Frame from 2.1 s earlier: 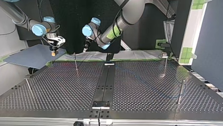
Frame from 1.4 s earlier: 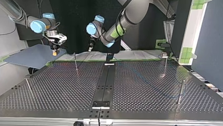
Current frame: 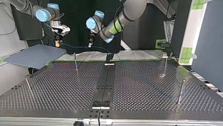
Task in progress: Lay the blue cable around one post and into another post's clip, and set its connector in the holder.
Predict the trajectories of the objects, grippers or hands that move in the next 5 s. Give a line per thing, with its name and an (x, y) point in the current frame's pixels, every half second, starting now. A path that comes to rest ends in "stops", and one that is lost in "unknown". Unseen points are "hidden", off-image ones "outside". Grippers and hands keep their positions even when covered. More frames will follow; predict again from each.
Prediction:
robot's left gripper: (90, 45) (91, 44) (89, 45) (88, 47) (89, 50) (88, 49) (88, 50) (88, 49) (88, 49) (83, 48) (82, 48)

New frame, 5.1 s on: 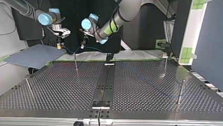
robot's left gripper: (82, 48) (82, 50) (83, 52) (85, 54) (86, 55) stops
robot's right gripper: (60, 46) (62, 49) (61, 50) (58, 51) (56, 53) (58, 53) (57, 54) (57, 55) stops

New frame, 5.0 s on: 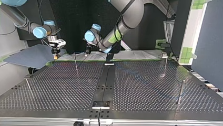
robot's left gripper: (86, 56) (86, 57) (85, 58) (88, 59) (90, 60) (92, 63) (92, 63) (91, 61) (85, 61) (91, 58) (85, 54)
robot's right gripper: (57, 56) (55, 58) (56, 58) (56, 59) (55, 61) (54, 63) (53, 63) (55, 63) (56, 63) stops

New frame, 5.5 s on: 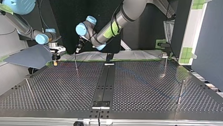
robot's left gripper: (78, 50) (82, 51) (84, 50) (85, 51) (82, 51) (83, 54) (86, 53) (92, 52) (97, 47) (103, 40) (108, 36)

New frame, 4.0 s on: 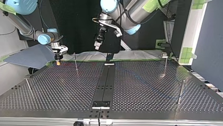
blue cable with connector: (135, 74) (135, 74) (136, 74) (136, 74) (134, 74) (131, 75) (128, 75) (124, 75) (122, 75) (121, 74) (119, 73)
robot's left gripper: (97, 47) (103, 40) (108, 36) (118, 33) (120, 30) (121, 31) stops
robot's right gripper: (60, 62) (61, 62) (61, 62) (61, 63) (57, 65) (56, 71) (53, 76) (46, 78) (39, 79) (38, 74) (32, 72)

